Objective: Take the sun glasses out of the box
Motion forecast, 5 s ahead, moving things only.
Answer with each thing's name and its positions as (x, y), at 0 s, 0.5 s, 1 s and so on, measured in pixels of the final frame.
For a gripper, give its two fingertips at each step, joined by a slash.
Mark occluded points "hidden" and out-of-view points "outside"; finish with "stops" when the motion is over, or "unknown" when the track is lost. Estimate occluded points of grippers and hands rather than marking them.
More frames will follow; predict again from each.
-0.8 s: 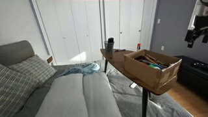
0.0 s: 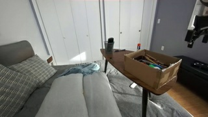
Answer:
dark sunglasses: (139, 58) (139, 58) (139, 58) (139, 58) (139, 58) (139, 58) (139, 58) (139, 58) (138, 56) (137, 51) (136, 47)
gripper: (204, 43)/(190, 47) (196, 42)/(183, 46) (162, 40)/(147, 39) (159, 51)/(144, 49) (159, 52)/(144, 50) (150, 56)/(137, 54) (144, 57)/(134, 56) (140, 58)/(135, 58) (144, 59)/(136, 57) (140, 57)/(137, 56) (138, 49)/(137, 49)

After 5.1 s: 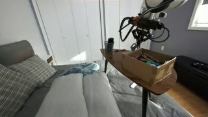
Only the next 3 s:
dark sunglasses: (135, 46) (141, 39) (137, 38) (130, 41) (127, 46) (127, 48) (127, 50)
gripper: (138, 45)/(138, 45) (147, 37)/(146, 37) (141, 37)/(140, 36) (130, 41)/(129, 41) (129, 47)/(128, 47) (130, 50)/(129, 50) (133, 46)/(129, 47)

